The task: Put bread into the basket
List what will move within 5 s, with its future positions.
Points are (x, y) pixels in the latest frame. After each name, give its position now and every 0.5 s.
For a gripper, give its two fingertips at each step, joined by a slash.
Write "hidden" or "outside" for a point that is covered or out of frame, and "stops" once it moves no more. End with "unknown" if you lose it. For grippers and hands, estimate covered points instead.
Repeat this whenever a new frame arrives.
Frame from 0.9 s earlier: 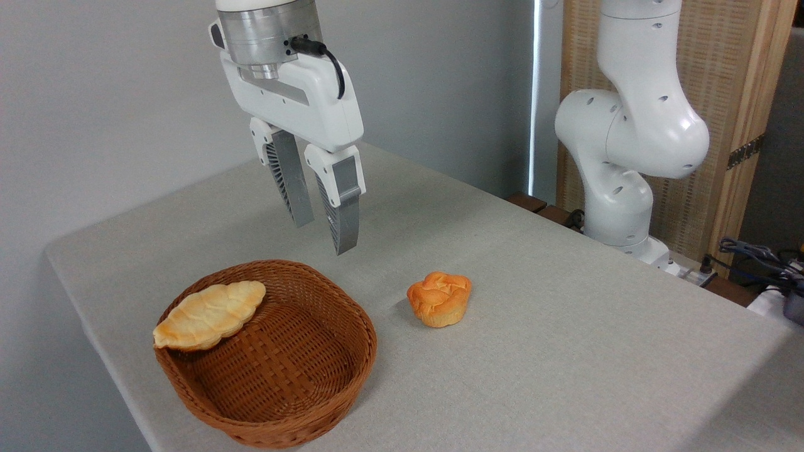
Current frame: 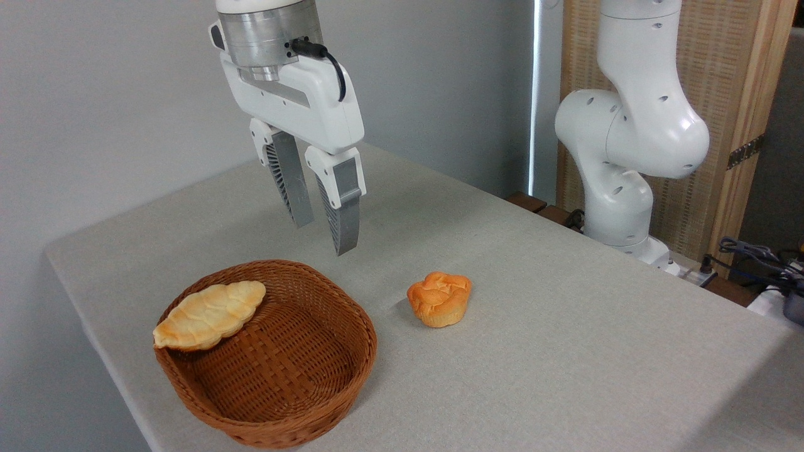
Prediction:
robot gripper: (305, 223)/(344, 251) (305, 225)/(345, 252) (305, 225)/(345, 252) (322, 231)/(362, 259) (354, 245)/(395, 272) (387, 259)/(429, 285) (420, 274)/(462, 299) (421, 281)/(464, 306) (423, 288)/(465, 314) (427, 289)/(459, 310) (426, 286)/(452, 306)

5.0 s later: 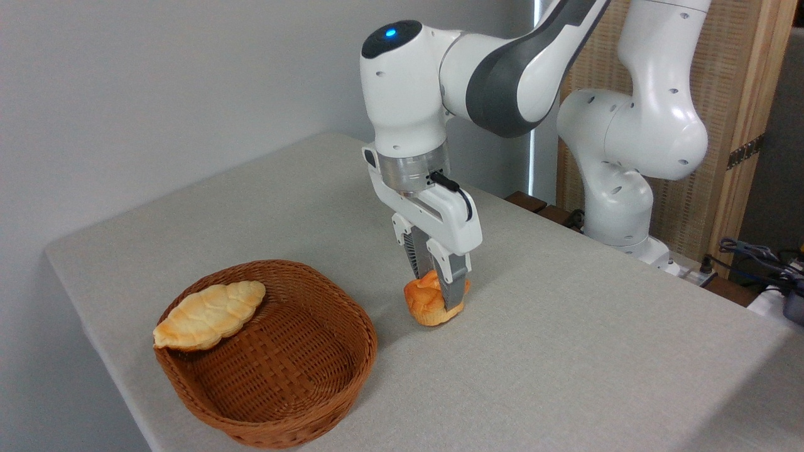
round orange bread bun: (436, 298) (378, 282) (321, 267) (298, 263) (284, 262) (291, 363) (276, 385) (266, 389) stops
robot gripper: (426, 286)/(452, 306) (369, 269)/(394, 291) (312, 251)/(336, 276) (290, 248)/(314, 276) (277, 248)/(301, 279) (273, 247)/(300, 281) (265, 242)/(295, 279) (265, 228)/(299, 264) (260, 225)/(297, 259) (273, 214)/(311, 248) (285, 211)/(323, 243)

